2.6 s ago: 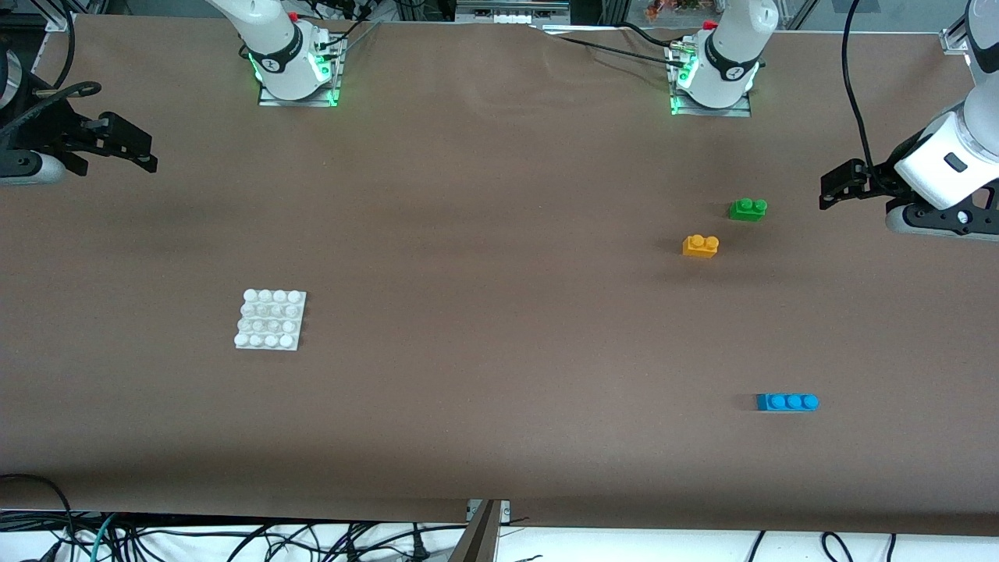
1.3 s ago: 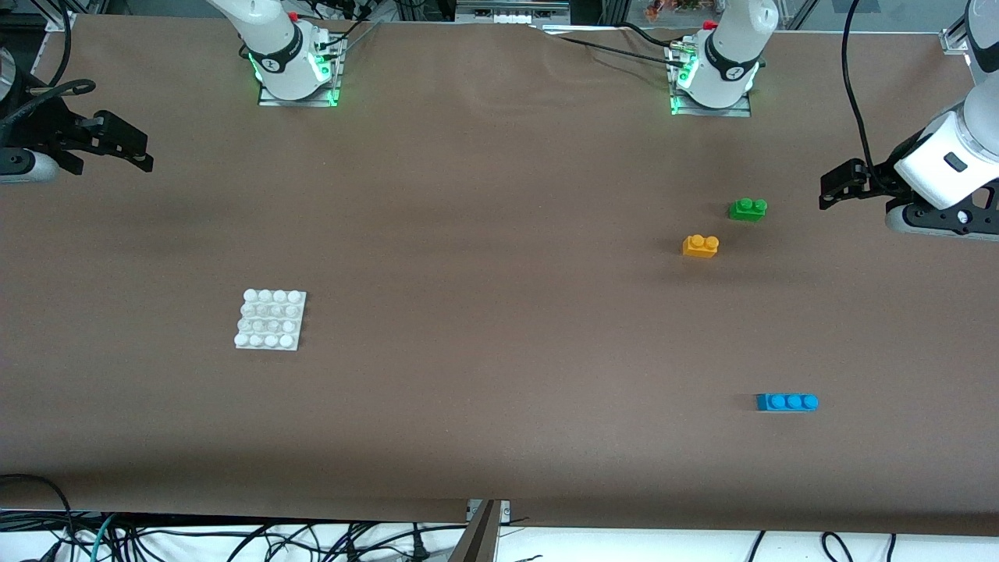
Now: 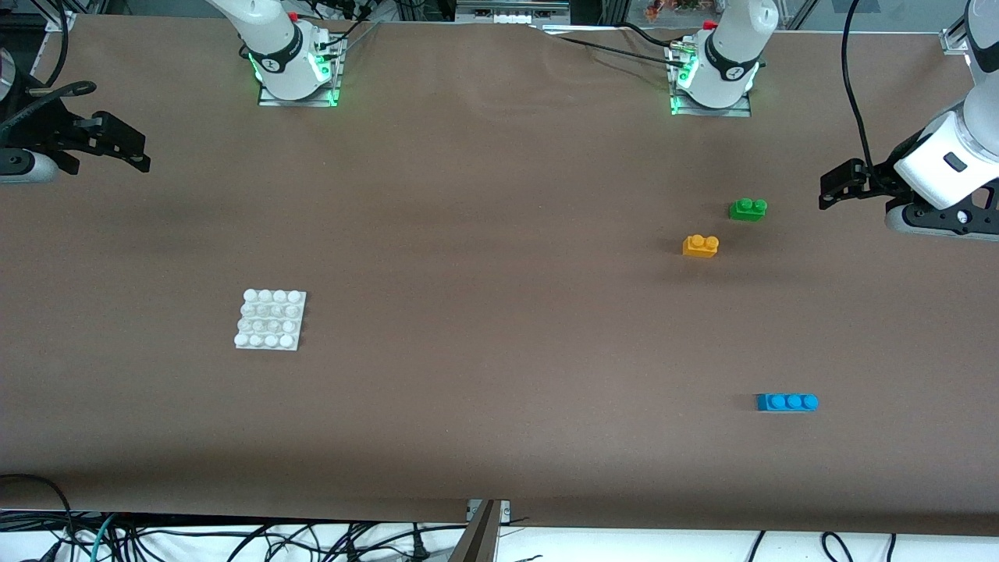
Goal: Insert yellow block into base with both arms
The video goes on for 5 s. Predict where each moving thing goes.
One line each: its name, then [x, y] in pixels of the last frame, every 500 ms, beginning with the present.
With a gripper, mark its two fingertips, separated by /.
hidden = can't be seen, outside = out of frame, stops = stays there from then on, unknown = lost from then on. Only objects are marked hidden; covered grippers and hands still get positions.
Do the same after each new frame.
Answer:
robot's right gripper: [80, 168]/[145, 166] [80, 168]/[144, 166] [92, 192]/[153, 191] [140, 243]/[194, 243] [167, 278]/[216, 278] [196, 289]/[239, 290] [221, 302]/[259, 306] [225, 314]/[263, 317] [226, 317]/[264, 320] [236, 321]/[271, 324] [243, 324]/[276, 327]

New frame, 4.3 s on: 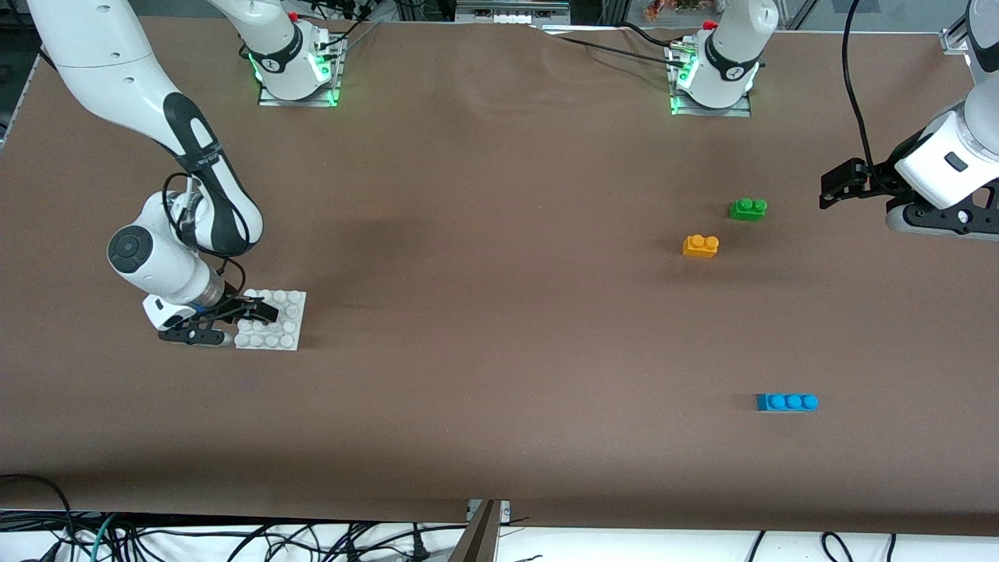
white studded base: [270, 320] [271, 320] [303, 322] [341, 324] [378, 325] [414, 325] [444, 321] [480, 317] [511, 306] [528, 297] [531, 295]
robot's right gripper: [231, 319]/[268, 322] [238, 323]/[271, 326] [253, 327]/[286, 329] [302, 328]/[336, 330] [347, 325]/[380, 331] [382, 322]/[414, 330] [410, 318]/[443, 326] [447, 315]/[480, 325] [482, 299]/[515, 307] [494, 291]/[527, 298] [500, 292]/[535, 299]

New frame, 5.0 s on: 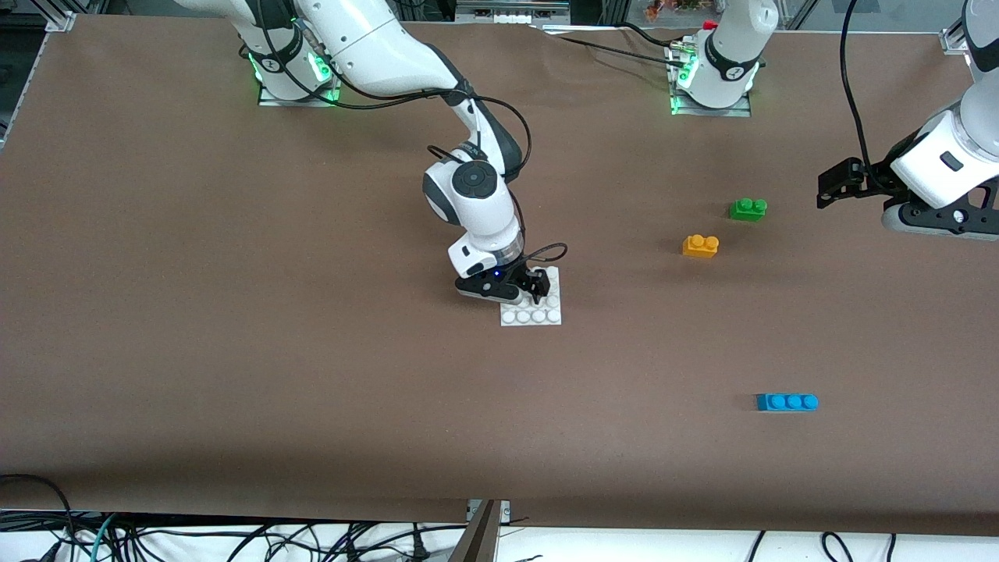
robot's left gripper: [819, 203]/[880, 209] [811, 204]/[871, 210] [771, 210]/[827, 220] [711, 241]/[758, 253] [693, 241]/[734, 251] [686, 242]/[725, 252] [683, 240]/[722, 250] [684, 240]/[721, 250] [678, 239]/[712, 246] [681, 240]/[707, 245] [685, 234]/[711, 240]
robot's right gripper: [500, 293]/[536, 300] [443, 308]/[485, 317] [304, 278]/[353, 283] [168, 213]/[220, 212] [129, 190]/[187, 186] [124, 188]/[182, 183] [107, 189]/[168, 185] [102, 192]/[163, 188] [93, 194]/[155, 191] stops

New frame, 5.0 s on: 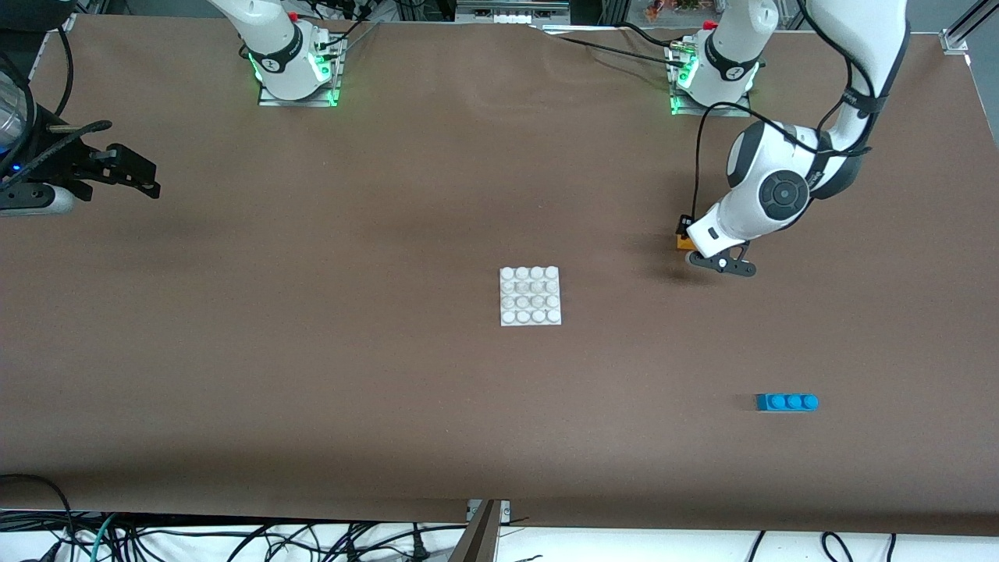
yellow block: [693, 240] [699, 247] hidden hidden hidden hidden [534, 289] [534, 289] [535, 288] [535, 287] hidden
robot's left gripper: [684, 235]/[710, 240] [691, 240]/[722, 248] [592, 253]/[624, 257] [539, 286]/[568, 288] [523, 280]/[551, 282] [525, 281]/[552, 283] [519, 280]/[547, 283] [519, 280]/[546, 283] [520, 282]/[547, 285] [521, 283]/[548, 286] [515, 285]/[556, 289]

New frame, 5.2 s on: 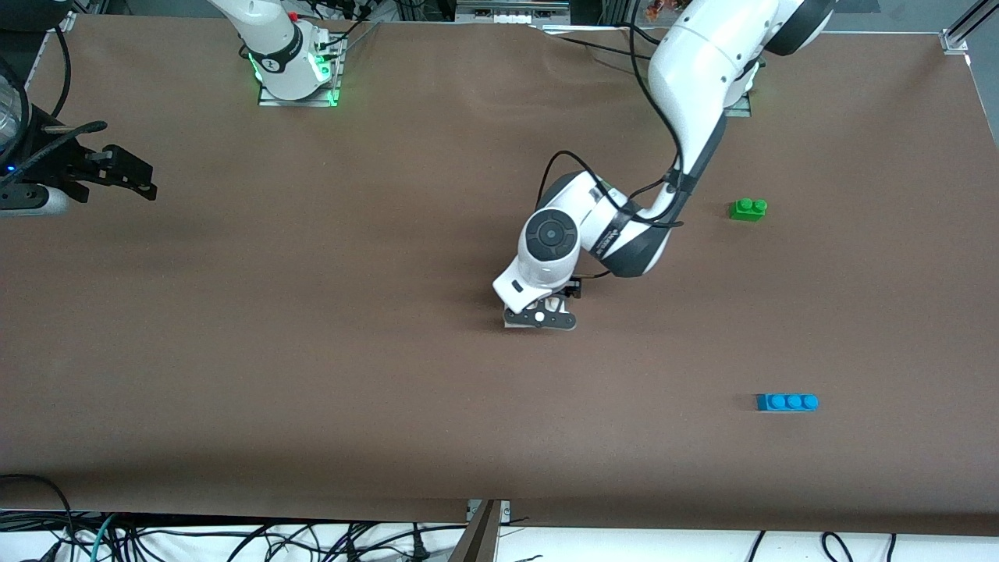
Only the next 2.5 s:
robot's left gripper: [520, 290]/[562, 294] [587, 268]/[640, 268] [721, 243]/[783, 247] [770, 245]/[830, 251] [767, 208]/[827, 215] [789, 206]/[849, 211]
robot's right gripper: [90, 196]/[151, 194] [90, 196]/[151, 194] [90, 196]/[152, 194] [91, 198]/[153, 196] [81, 203]/[143, 202] [119, 227]/[175, 224]

